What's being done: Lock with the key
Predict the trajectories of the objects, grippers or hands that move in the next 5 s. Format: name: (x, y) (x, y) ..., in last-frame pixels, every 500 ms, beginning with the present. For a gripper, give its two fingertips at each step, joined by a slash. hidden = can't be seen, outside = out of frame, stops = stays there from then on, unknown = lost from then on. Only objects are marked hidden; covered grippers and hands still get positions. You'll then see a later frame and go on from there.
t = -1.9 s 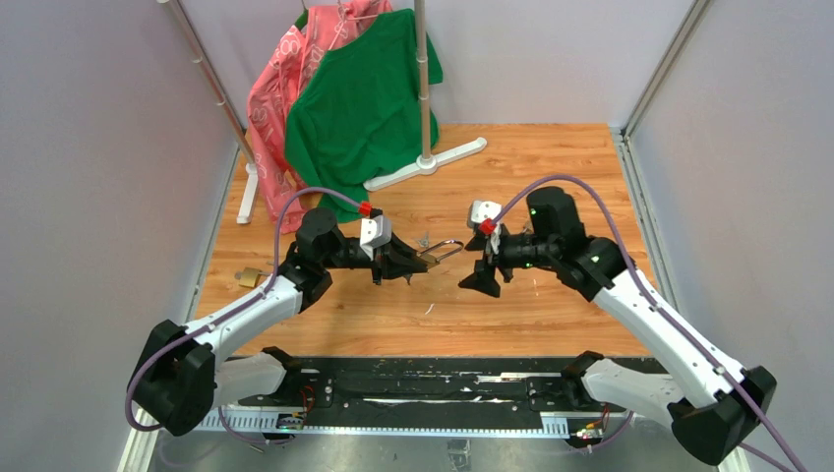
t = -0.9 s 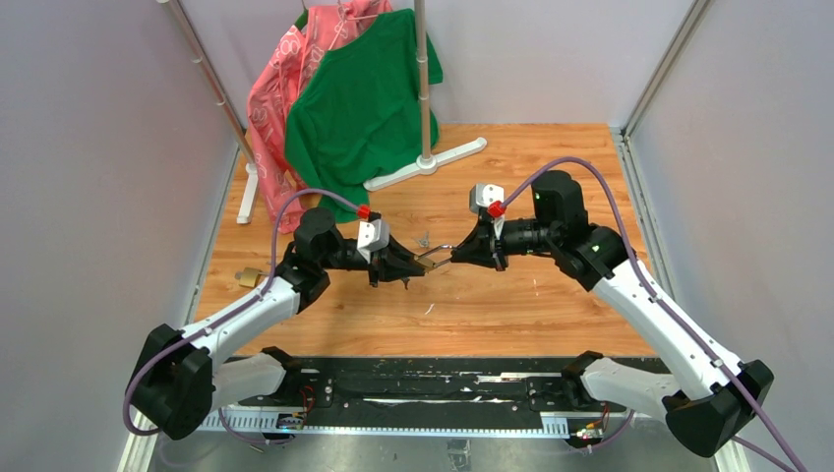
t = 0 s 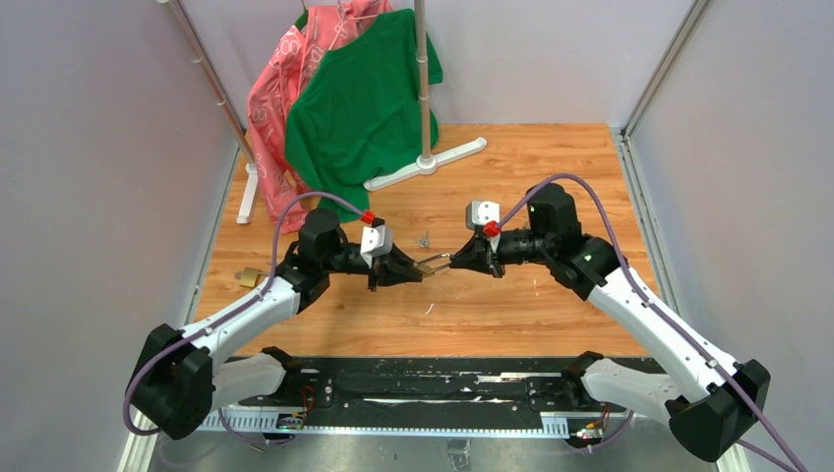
brass padlock with long shackle: (430, 266) (427, 269) (422, 270) (419, 269) (415, 269) (411, 255) (406, 259) (402, 259) (401, 255) (405, 239) (412, 219)
bunch of small keys: (404, 282) (403, 283) (403, 284) (404, 284) (407, 283) (406, 269) (394, 271) (388, 271) (387, 268) (395, 256) (407, 241)
robot's left gripper: (424, 274)/(424, 277) (422, 277)/(422, 280) (420, 280)/(421, 282) (418, 284)/(419, 286) (416, 284)/(417, 286) (414, 261)/(415, 263) (402, 256)/(403, 259) (396, 269)/(397, 272) (397, 261)/(397, 263) (401, 252)/(402, 254) (412, 227)/(413, 229)
robot's right gripper: (449, 262)/(449, 261) (443, 267)/(443, 267) (436, 264)/(436, 263) (426, 258)/(426, 258) (416, 266)/(416, 266) (414, 244)/(414, 244) (418, 247)/(418, 247) (419, 263)/(419, 263) (414, 254)/(414, 253) (412, 240)/(412, 240) (411, 206)/(411, 205)

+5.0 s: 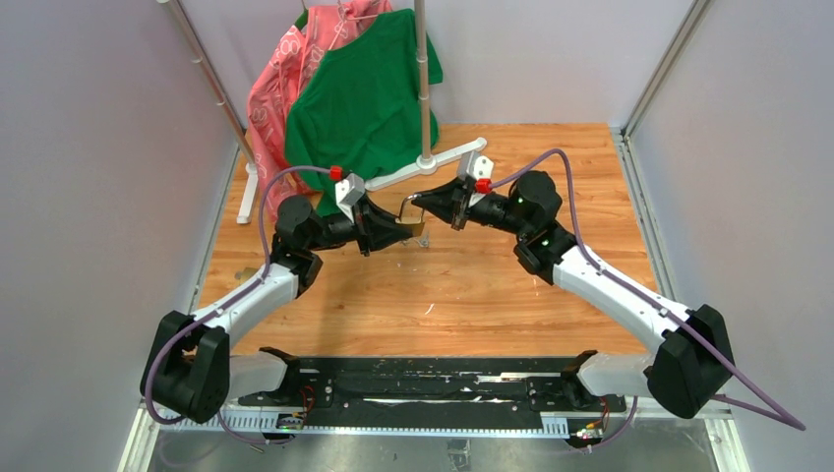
brass padlock with long shackle: (412, 219) (415, 222) (418, 225) (416, 227) (412, 229) (409, 242) (409, 257) (414, 278) (418, 293) (419, 297) (421, 300)
bunch of small keys: (407, 241) (407, 248) (408, 251) (409, 247) (408, 248) (403, 260) (399, 267) hidden hidden hidden hidden
robot's left gripper: (412, 227)/(413, 229) (415, 229)/(415, 231) (416, 229)/(417, 231) (414, 227)/(414, 228) (414, 235)/(414, 238) (411, 239)/(411, 242) (407, 273)/(408, 275) (418, 295)/(419, 298) (420, 297)/(420, 300) stops
robot's right gripper: (410, 205)/(410, 205) (418, 208)/(418, 208) (421, 208)/(421, 208) (418, 204)/(418, 203) (406, 217)/(406, 217) (411, 239)/(411, 239) (420, 267)/(420, 266) (435, 288)/(435, 288) (436, 291)/(436, 290) (432, 304)/(432, 303) (438, 316)/(438, 307)

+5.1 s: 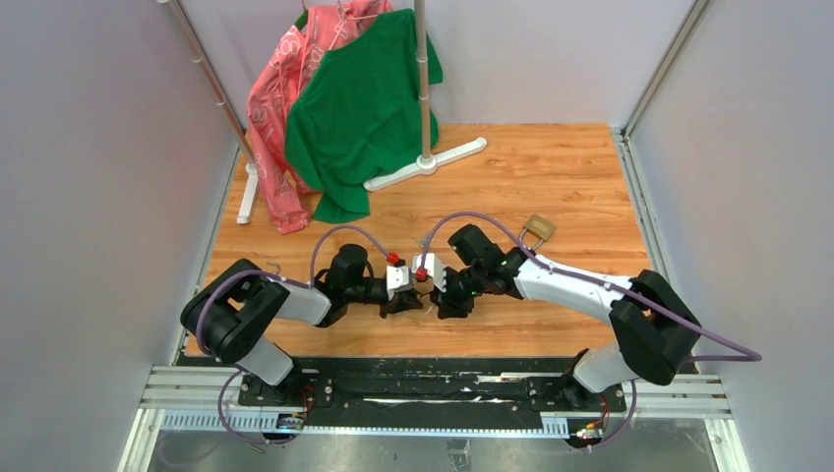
brass padlock with long shackle: (421, 300) (423, 295) (424, 291) (424, 289) (422, 289) (421, 288) (419, 287) (415, 283) (419, 281) stops
robot's right gripper: (439, 317)/(439, 307) (448, 306)/(452, 283) (445, 292)/(445, 292) (445, 284)/(445, 283) (444, 283)/(444, 283) (441, 284)/(441, 284) (437, 285)/(437, 285) (430, 280)/(430, 280) (434, 289)/(435, 279) (442, 288)/(443, 268) (436, 284)/(436, 279)

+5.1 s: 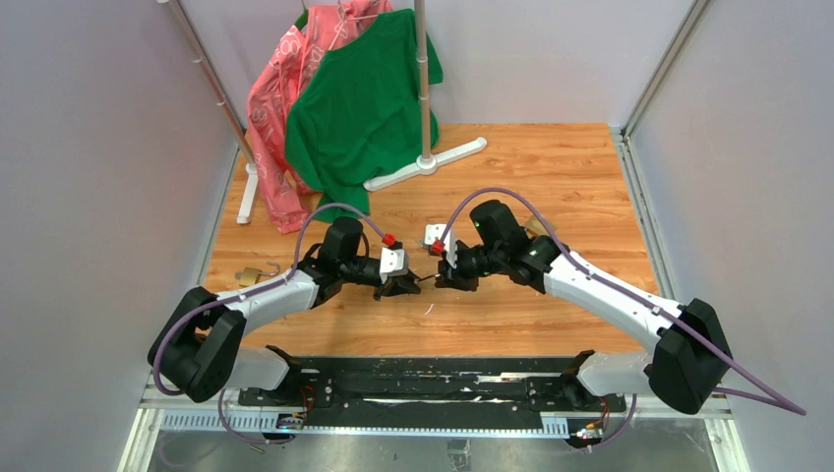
brass padlock with long shackle: (422, 280) (433, 267) (434, 267) (434, 266) (467, 236) (506, 224) hidden hidden hidden hidden hidden
robot's left gripper: (422, 287)/(421, 290) (423, 271)/(423, 293) (419, 266)/(419, 281) (423, 275)/(423, 276) (411, 267)/(411, 267) (411, 240)/(415, 247) (400, 226)/(422, 256) (374, 217)/(403, 243) (364, 210)/(392, 238) (274, 207)/(308, 231) (209, 275)/(245, 289)
robot's right gripper: (435, 284)/(436, 280) (443, 269)/(443, 268) (451, 263)/(451, 262) (450, 261)/(450, 260) (481, 237)/(481, 237) (514, 219)/(514, 219) (521, 207)/(521, 207) (495, 225)/(500, 213) (488, 248)/(498, 223) (466, 234)/(489, 206) (446, 243)/(470, 217)

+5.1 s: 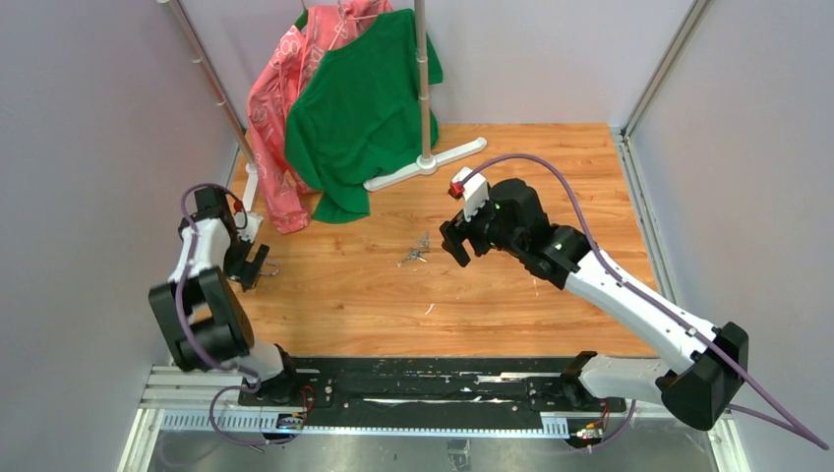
brass padlock with hooked shackle: (254, 276) (254, 276) (254, 276) (254, 276) (260, 270) (312, 254) (350, 242) (367, 241) (375, 240) (383, 243) (416, 271)
robot's left gripper: (209, 276)/(245, 288) (230, 279)/(258, 282) (226, 277)/(250, 279) (234, 286)/(256, 287) (242, 284)/(253, 285) (286, 252)/(295, 256) (332, 239)/(338, 250) (352, 235)/(358, 247) (355, 228)/(361, 240) (356, 225)/(364, 241) (375, 244)/(381, 289)
robot's right gripper: (444, 243)/(468, 217) (441, 248)/(465, 222) (441, 251)/(463, 225) (442, 251)/(465, 224) (444, 252)/(466, 225) (422, 229)/(450, 211) (372, 233)/(391, 227) (384, 222)/(401, 206) (362, 234)/(374, 224) (368, 235)/(368, 234) (424, 276)/(424, 274)

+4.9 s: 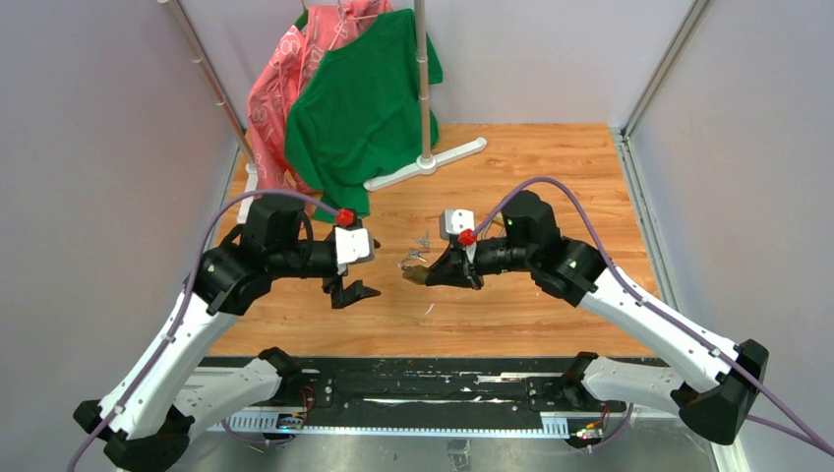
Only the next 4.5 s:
brass padlock with hooked shackle: (416, 271) (415, 269) (414, 266) (414, 263) (414, 261) (431, 292) (439, 304) (444, 292) (453, 267) (455, 257)
robot's left gripper: (378, 246)/(382, 290) (407, 268)/(407, 283) (411, 267)/(412, 275) (411, 263)/(412, 269) (410, 261)/(411, 268) (426, 295)/(427, 300) (432, 304)/(433, 307) (431, 297)/(432, 300) (446, 264)/(447, 267) (445, 257)/(446, 261)
robot's right gripper: (425, 277)/(425, 275) (422, 275)/(422, 273) (421, 271)/(421, 269) (419, 265)/(419, 263) (418, 263)/(418, 261) (433, 295)/(434, 292) (442, 305)/(447, 288) (459, 289)/(470, 281) (472, 279)/(482, 269) (476, 261)/(484, 250)

